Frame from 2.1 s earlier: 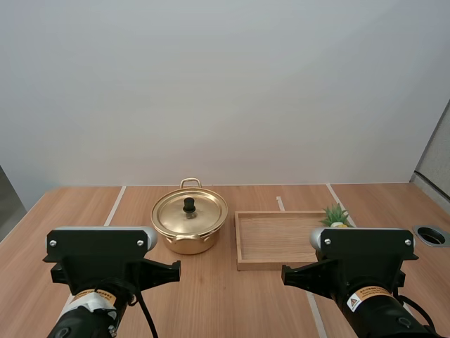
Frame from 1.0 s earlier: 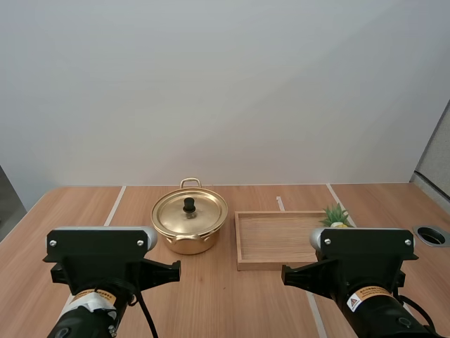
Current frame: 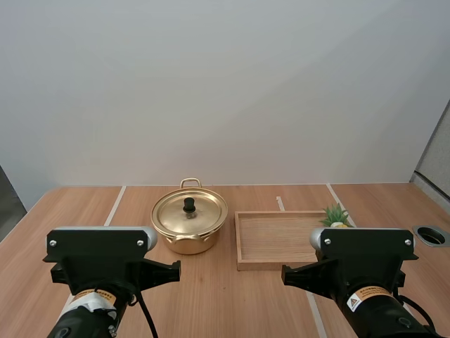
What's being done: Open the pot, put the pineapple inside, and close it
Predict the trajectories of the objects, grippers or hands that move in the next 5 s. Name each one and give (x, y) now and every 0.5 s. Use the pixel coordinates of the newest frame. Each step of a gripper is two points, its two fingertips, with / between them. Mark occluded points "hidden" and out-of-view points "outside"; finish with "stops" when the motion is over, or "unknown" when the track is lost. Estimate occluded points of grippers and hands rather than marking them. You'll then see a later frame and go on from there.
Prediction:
left gripper: (122, 237)/(128, 237) (121, 237)/(128, 237) (120, 233)/(127, 233) (107, 187)/(114, 187) (90, 134)/(98, 134) (80, 76)/(88, 77) (81, 31)/(89, 31) (116, 46)/(123, 47) (140, 93)/(147, 94) (148, 110)/(159, 113) (142, 124)/(172, 131)
right gripper: (327, 239)/(333, 239) (327, 238)/(333, 238) (327, 236)/(333, 236) (331, 196)/(337, 196) (346, 147)/(353, 146) (356, 97)/(365, 95) (360, 58)/(368, 55) (345, 67)/(353, 65) (340, 102)/(347, 101) (337, 121)/(344, 120) (336, 127)/(343, 126)

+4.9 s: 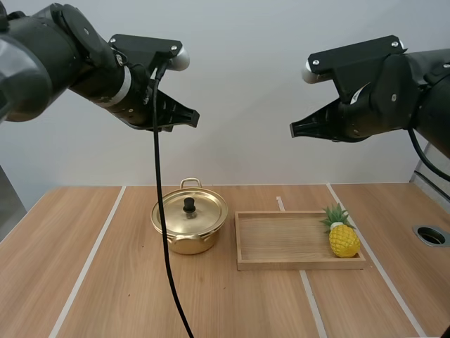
left gripper: (143, 121)/(169, 127) (137, 134)/(184, 144) (136, 138)/(193, 151) (144, 164)/(195, 176) (151, 182)/(198, 194) (159, 194)/(200, 207) (163, 193)/(200, 207) (171, 199)/(205, 211) (175, 197)/(202, 210) (176, 196)/(200, 208) (183, 203)/(193, 210)
right gripper: (336, 127)/(343, 126) (336, 127)/(343, 126) (337, 133)/(344, 132) (336, 134)/(343, 133) (336, 134)/(343, 133) (335, 134)/(342, 133) (333, 134)/(340, 133) stops

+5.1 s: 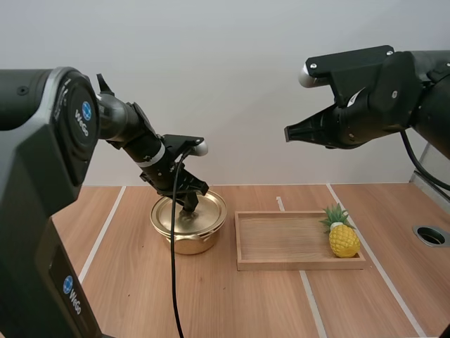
gold pot lid with black knob: (188, 211) (187, 183) (167, 101) (157, 58) (145, 18) (143, 11) stops
left gripper: (184, 205)/(192, 211) (182, 178)/(191, 183) (161, 99)/(172, 103) (148, 58)/(161, 61) (135, 17)/(149, 20) (133, 10)/(147, 13) stops
right gripper: (330, 135)/(337, 134) (330, 135)/(337, 134) (330, 135)/(337, 134) (326, 135)/(334, 134) (322, 135)/(329, 133) (323, 149)/(330, 147) (328, 169)/(334, 167) (340, 192)/(345, 190) (348, 199)/(353, 197) (350, 205)/(355, 204) (352, 211)/(358, 211)

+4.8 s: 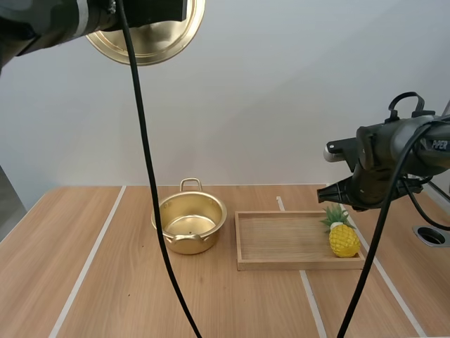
yellow toy pineapple: (342, 234) (342, 234) (342, 234) (342, 234) (342, 234) (342, 234) (341, 234) (340, 234) (340, 217) (340, 176) (330, 140)
right gripper: (354, 208)/(360, 207) (350, 217)/(356, 216) (346, 224)/(355, 223) (341, 228)/(359, 227) (331, 232)/(362, 230) (326, 240)/(362, 236) (324, 245)/(359, 241) (325, 245)/(358, 241) (326, 226)/(356, 223) (326, 184)/(355, 180) (316, 147)/(345, 144)

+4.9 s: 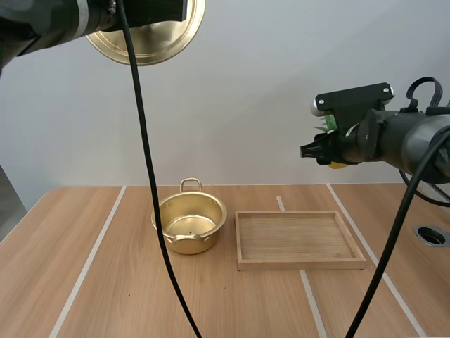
yellow toy pineapple: (335, 143) (310, 129) (264, 131) (230, 153) (202, 175) (199, 193) (198, 200) (196, 204) (193, 208) stops
right gripper: (321, 150)/(349, 147) (295, 135)/(326, 132) (251, 139)/(280, 133) (218, 163)/(244, 156) (192, 186)/(215, 178) (190, 203)/(212, 195) (189, 209)/(211, 201) (187, 213)/(209, 205) (184, 216)/(206, 209) stops

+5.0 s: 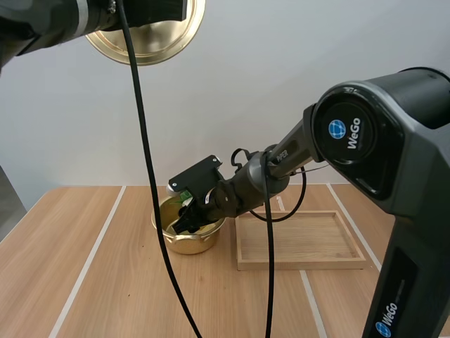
gold pot lid with black knob: (143, 12) (143, 12) (143, 12) (143, 12) (143, 12) (143, 12) (143, 12) (143, 12) (143, 12) (147, 18) (165, 59)
left gripper: (134, 11)/(148, 13) (134, 11)/(148, 13) (134, 11)/(148, 13) (134, 11)/(148, 13) (134, 11)/(148, 13) (134, 11)/(148, 13) (134, 11)/(148, 13) (134, 11)/(148, 13) (134, 11)/(148, 13) (137, 16)/(151, 19) (155, 55)/(167, 59)
right gripper: (184, 219)/(206, 211) (185, 221)/(206, 214) (181, 222)/(210, 212) (179, 215)/(208, 204) (171, 174)/(202, 164) (191, 137)/(225, 127) (230, 108)/(268, 99) (269, 78)/(310, 70) (308, 49)/(353, 42) (330, 47)/(375, 41) (335, 50)/(380, 44)

